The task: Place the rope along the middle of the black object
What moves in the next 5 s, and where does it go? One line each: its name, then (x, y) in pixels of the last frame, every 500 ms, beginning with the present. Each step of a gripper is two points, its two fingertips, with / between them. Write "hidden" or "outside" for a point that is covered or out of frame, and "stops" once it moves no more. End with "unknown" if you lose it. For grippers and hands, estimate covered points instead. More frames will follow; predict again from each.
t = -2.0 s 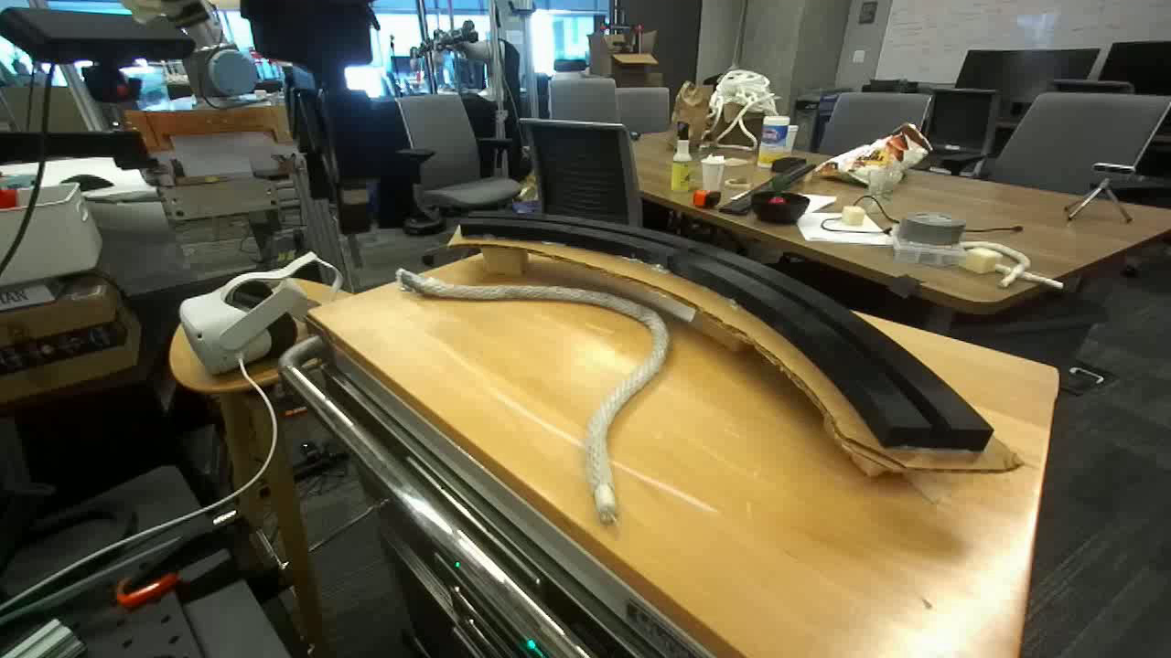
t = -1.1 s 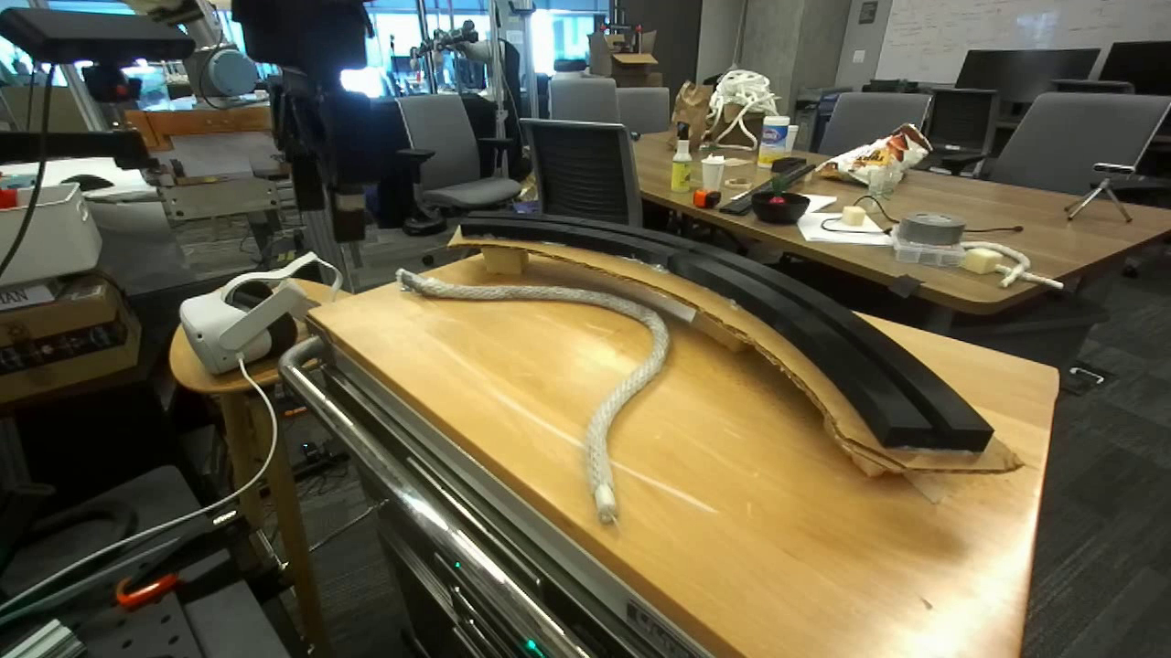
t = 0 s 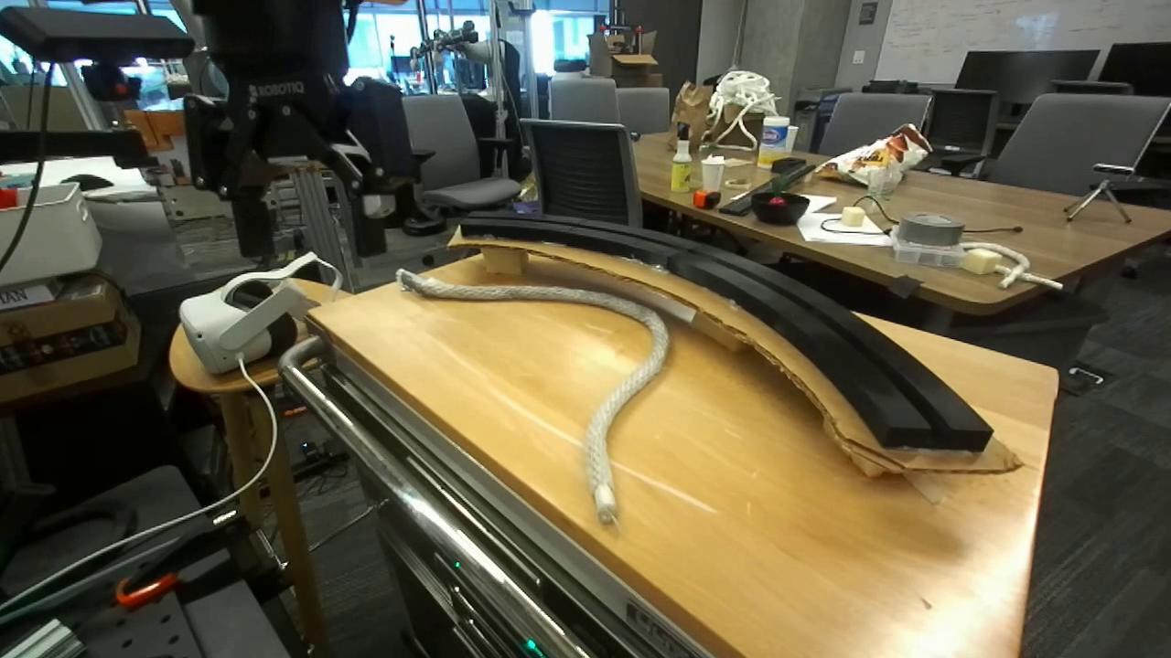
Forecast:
gripper: (372, 255)/(267, 257) (364, 163)/(243, 181) (372, 160)/(246, 179) (409, 114)/(278, 126) (458, 125)/(344, 142) (578, 247)/(480, 243) (600, 274)/(510, 261) (570, 339)/(469, 330) (612, 322)/(521, 319) (679, 328)/(591, 331) (685, 371)/(612, 370)

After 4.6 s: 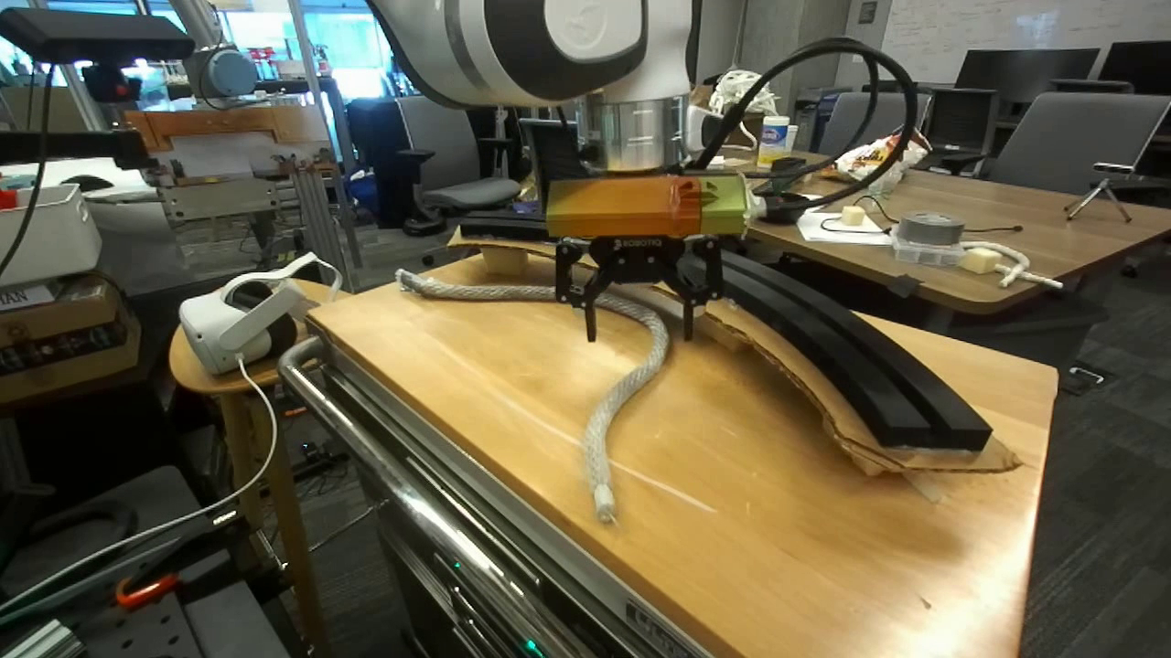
white braided rope: (613, 329) (611, 330) (609, 331) (607, 322) (598, 296) (621, 273) (644, 250) (666, 239) (694, 255) (712, 262) (730, 260)
gripper: (683, 338)/(595, 340) (681, 375)/(617, 373) (656, 371)/(641, 370) (655, 352)/(645, 353) (646, 286)/(635, 289) (675, 194)/(664, 198) (707, 179)/(696, 182) (749, 192)/(738, 194) (789, 242)/(780, 245) (822, 251)/(813, 255) (848, 226)/(838, 230)

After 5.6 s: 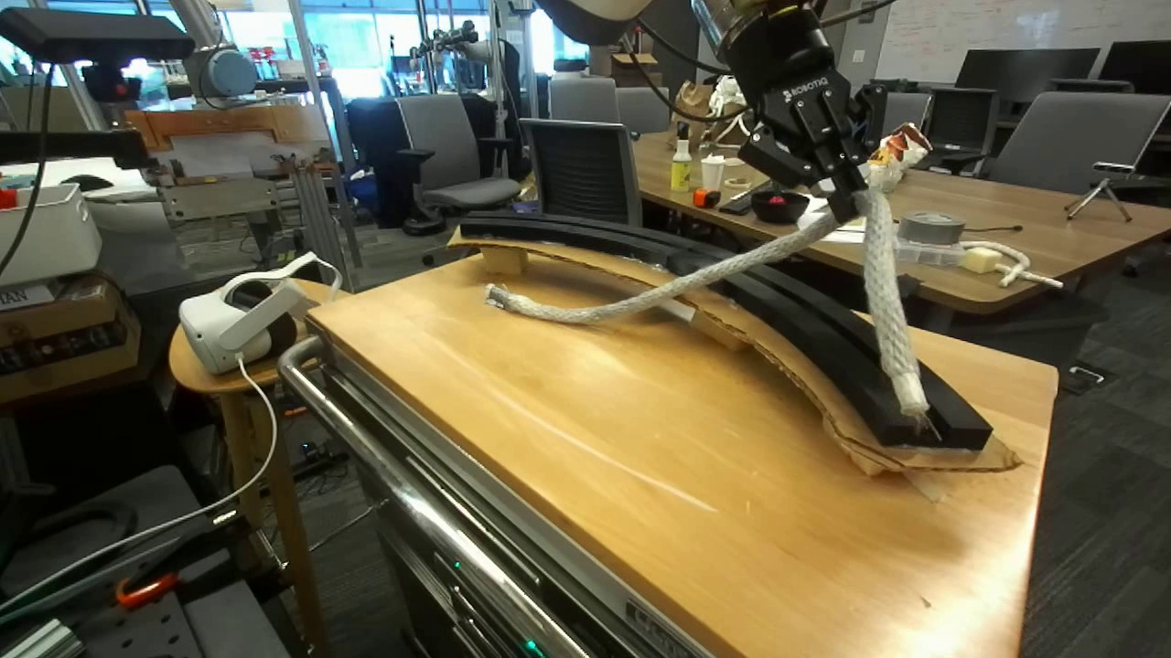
white braided rope: (759, 258) (758, 258) (730, 263) (703, 269) stops
gripper: (867, 214)/(855, 218) (858, 213)/(847, 218) (834, 229)/(824, 233) (797, 235)/(777, 240) (784, 235)/(748, 240) (769, 216)/(707, 196) (742, 246)/(670, 244) (731, 260)/(659, 261) (722, 249)/(650, 271) (729, 268)/(651, 317) (722, 278)/(645, 326)

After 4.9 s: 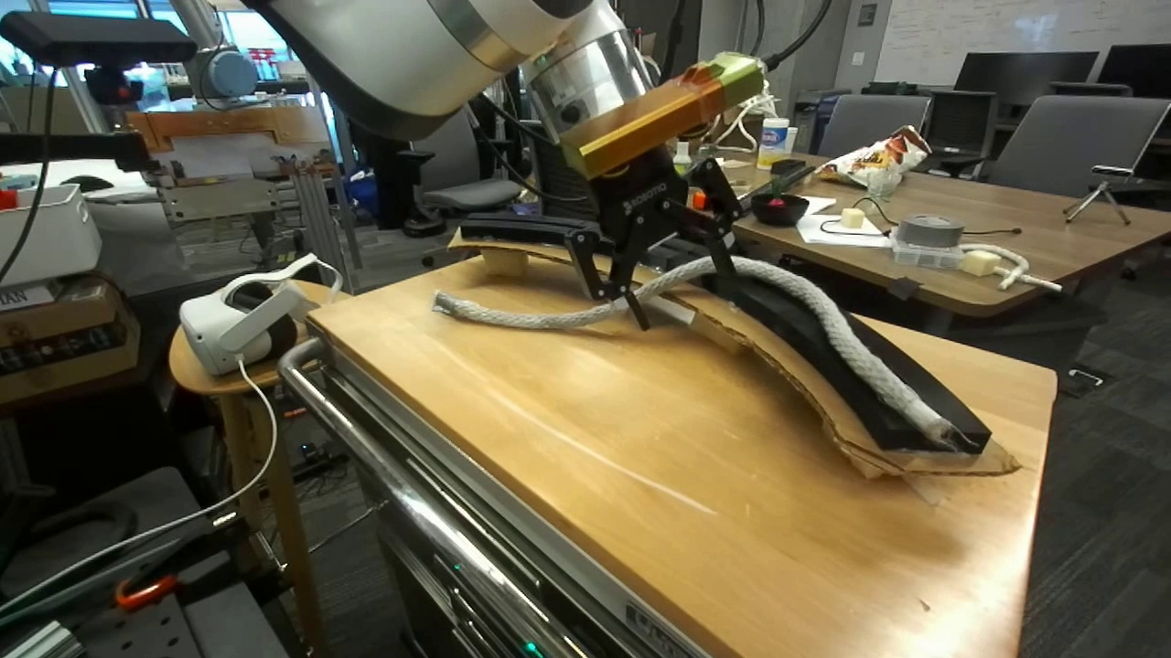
gripper: (724, 276)/(647, 325) (692, 220)/(625, 272) (610, 164)/(546, 218) (591, 183)/(525, 235) (591, 183)/(525, 235) (550, 202)/(486, 247) (450, 246)/(385, 277) (458, 252)/(396, 282) (468, 279)/(412, 308) (477, 290)/(454, 306) (483, 300)/(467, 312)

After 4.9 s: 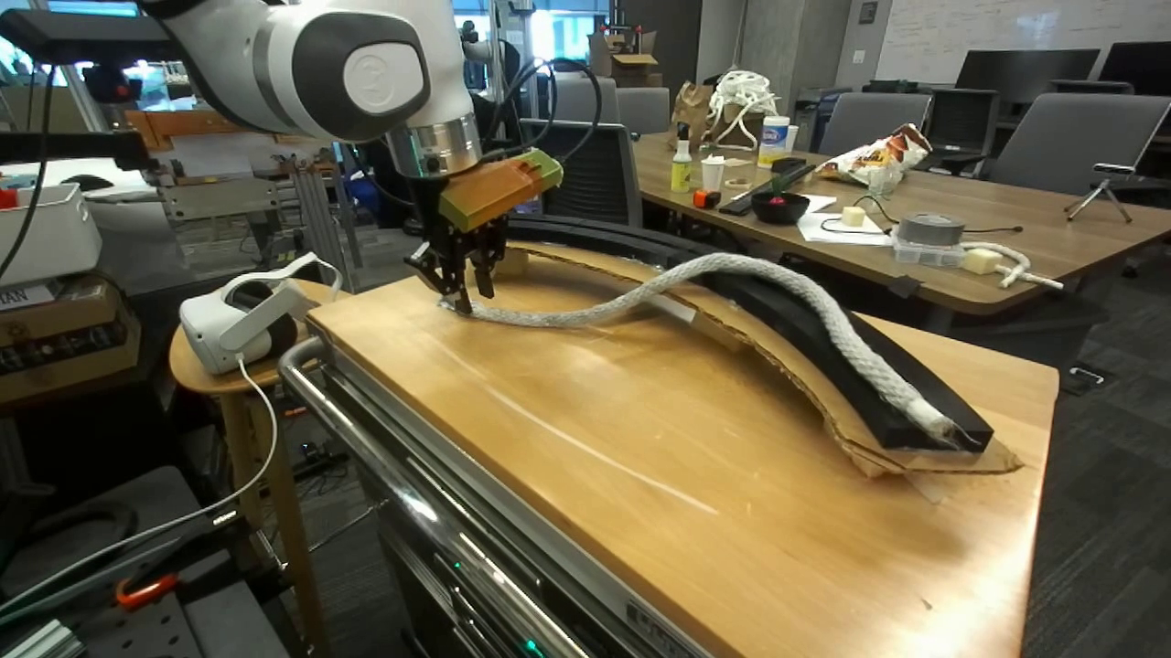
white braided rope: (704, 272) (709, 271) (711, 271) (715, 270) (719, 262) (723, 247) (723, 248) (720, 253) (715, 254) (711, 254) (703, 252)
gripper: (485, 297)/(465, 311) (479, 305)/(475, 308) (485, 292)/(481, 295) (519, 218)/(516, 223) (544, 184)/(541, 188) (553, 96)/(551, 100) (568, 91)/(567, 95) (564, 123)/(563, 126) (552, 130)/(551, 133) (547, 149)/(547, 151) (526, 152)/(526, 154)

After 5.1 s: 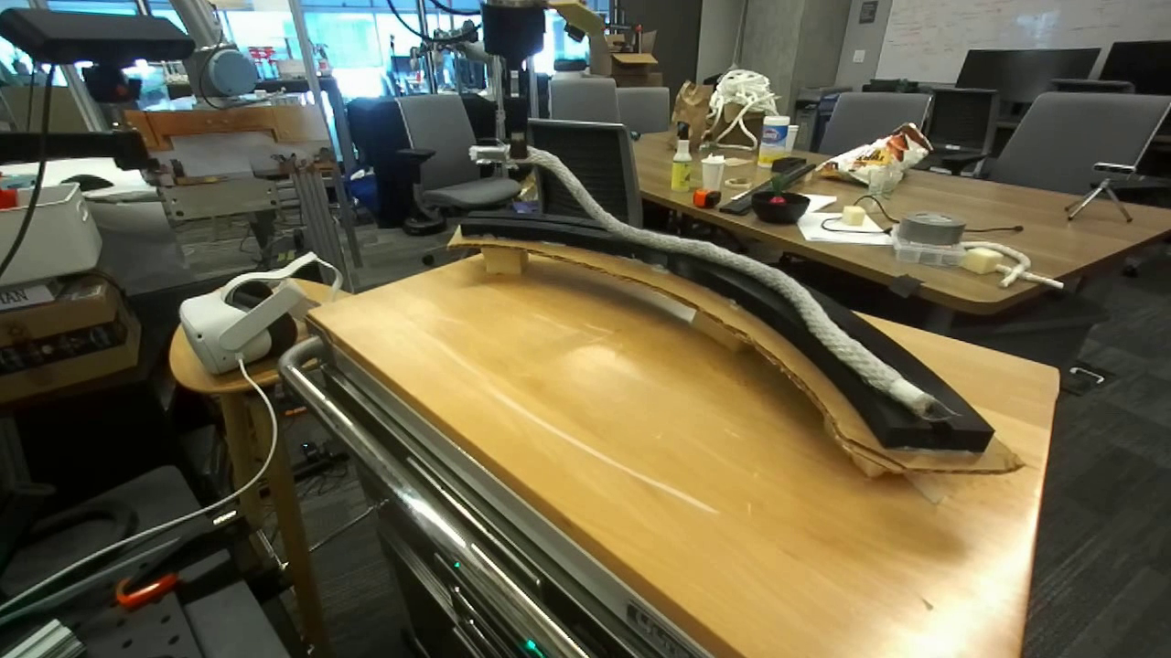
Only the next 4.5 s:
gripper: (520, 157)/(520, 159) (512, 172)/(513, 180) (517, 152)/(517, 169) (593, 139)/(585, 148) (619, 147)/(598, 158) (640, 166)/(608, 178) (662, 184)/(612, 199) (656, 206)/(605, 219) (649, 238)/(613, 247) (635, 246)/(628, 247)

